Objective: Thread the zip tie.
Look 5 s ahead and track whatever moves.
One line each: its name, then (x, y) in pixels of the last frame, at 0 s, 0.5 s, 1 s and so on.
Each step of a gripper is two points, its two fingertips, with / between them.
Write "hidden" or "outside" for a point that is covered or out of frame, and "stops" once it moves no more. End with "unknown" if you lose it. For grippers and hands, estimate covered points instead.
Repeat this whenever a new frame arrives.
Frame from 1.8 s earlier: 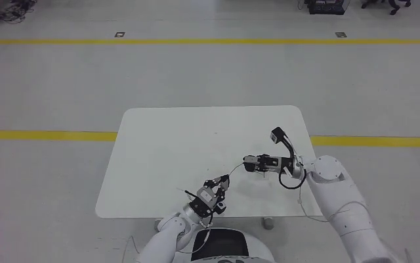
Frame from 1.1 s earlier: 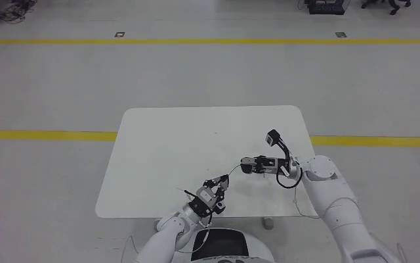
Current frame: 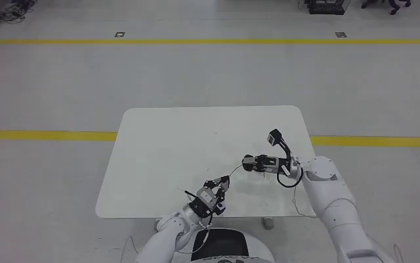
robot's left gripper: (229, 177)/(229, 177) (229, 177)/(229, 176) (229, 176)/(229, 176) (234, 181)/(224, 171) (235, 189)/(209, 160) (233, 189)/(209, 157) (231, 195)/(217, 163) (227, 194)/(225, 169) (226, 192)/(223, 170) (218, 186)/(227, 178) (221, 187)/(231, 182)
robot's right gripper: (242, 160)/(242, 161) (242, 161)/(242, 163) (242, 163)/(242, 163) (243, 162)/(243, 163) (246, 161)/(246, 161) (247, 160)/(247, 160) (250, 158)/(250, 158) (250, 159)/(250, 160) (250, 159)/(250, 160) (248, 164)/(248, 164) (247, 167)/(247, 168)

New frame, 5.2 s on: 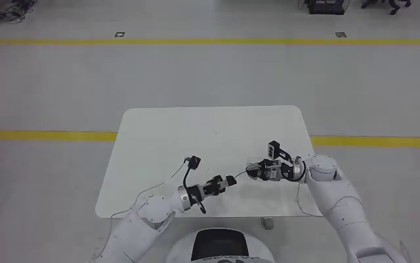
black zip tie: (240, 174) (239, 178) (237, 179) (236, 179) stops
robot's left gripper: (222, 183)/(234, 180) (219, 178)/(239, 190) (221, 176)/(242, 192) (221, 176)/(242, 191) (227, 178)/(241, 188) (229, 179)/(240, 187) (230, 179)/(237, 184) (231, 180)/(235, 183) (233, 182)/(233, 182) stops
robot's right gripper: (245, 168)/(245, 169) (245, 171)/(245, 172) (243, 174)/(243, 174) (242, 174)/(242, 174) (240, 174)/(240, 174) (238, 175)/(238, 175) (237, 175)/(238, 176) (239, 174)/(240, 175) (239, 174)/(240, 175) (242, 161)/(244, 182) (247, 155)/(248, 180)

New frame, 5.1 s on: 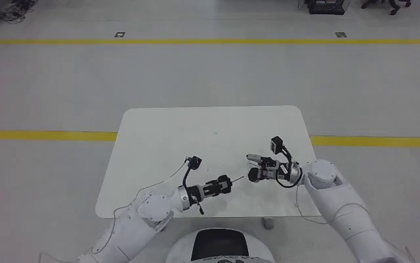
black zip tie: (233, 181) (234, 183) (234, 185) (235, 187) (236, 192) (236, 195) (237, 196) (238, 194) (238, 193) (235, 193) (233, 194)
robot's left gripper: (231, 182)/(231, 182) (231, 182)/(231, 182) (233, 187)/(233, 187) (232, 186)/(232, 186) (233, 196)/(233, 196) (232, 196)/(232, 196) (234, 197)/(234, 197) (233, 197)/(235, 193) (227, 199)/(233, 186) stops
robot's right gripper: (248, 154)/(249, 176) (254, 169)/(251, 182) (250, 174)/(243, 187) (251, 176)/(246, 188) (244, 188)/(244, 191) (245, 190)/(245, 192) (246, 192)/(246, 193) (247, 191)/(247, 191) (246, 192)/(246, 192) (243, 194)/(243, 194) (240, 192)/(240, 193)

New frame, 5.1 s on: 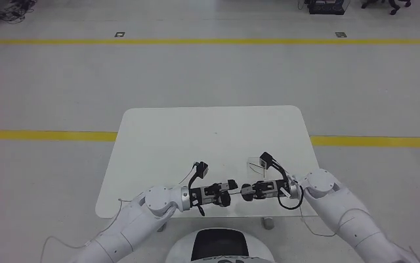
black zip tie: (233, 194) (233, 194) (232, 194) (232, 194) (231, 194) (230, 194) (230, 194) (229, 194) (229, 194) (226, 193) (223, 192)
robot's left gripper: (228, 198)/(235, 184) (229, 199)/(236, 184) (229, 199)/(236, 184) (235, 196)/(238, 189) (238, 194)/(238, 193) (237, 193)/(238, 192) (237, 191)/(237, 191) (237, 192)/(237, 192) (237, 193)/(237, 191) (236, 192)/(236, 191) (234, 190)/(234, 190)
robot's right gripper: (240, 192)/(240, 192) (240, 192)/(240, 192) (239, 191)/(239, 192) (239, 191)/(239, 192) (239, 191)/(239, 191) (238, 192)/(238, 192) (238, 193)/(238, 193) (238, 193)/(238, 193) (238, 193)/(238, 193) (239, 191)/(239, 192) (252, 179)/(251, 192)

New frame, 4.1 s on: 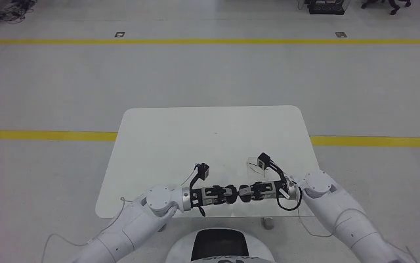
black zip tie: (229, 194) (226, 193) (222, 192) stops
robot's left gripper: (237, 192)/(237, 192) (235, 191)/(235, 191) (234, 189)/(234, 189) (227, 187)/(227, 187) (230, 188)/(230, 188) stops
robot's right gripper: (238, 193)/(238, 193) (242, 187)/(242, 191) (252, 178)/(252, 192) (250, 179)/(265, 177) (249, 179)/(267, 166) (246, 179)/(265, 160) (247, 184)/(264, 162) (248, 180)/(265, 158) (251, 175)/(263, 161) (254, 172)/(256, 170) (251, 172)/(255, 168)

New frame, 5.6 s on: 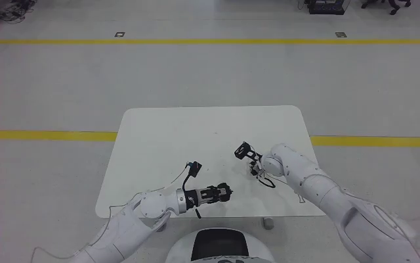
black zip tie: (255, 172) (254, 171) (254, 168) (252, 164) (250, 158) (248, 147) (248, 152) (246, 158) (248, 166) (246, 173) (242, 178)
robot's right gripper: (251, 170)/(253, 167) (252, 169)/(252, 169) (253, 165)/(253, 165) (253, 158)/(253, 158) (249, 158)/(249, 158) (247, 144)/(248, 144) (248, 149)/(248, 149) (246, 159)/(246, 158) (249, 168)/(249, 167) (245, 170)/(246, 170) (241, 180)/(242, 179)

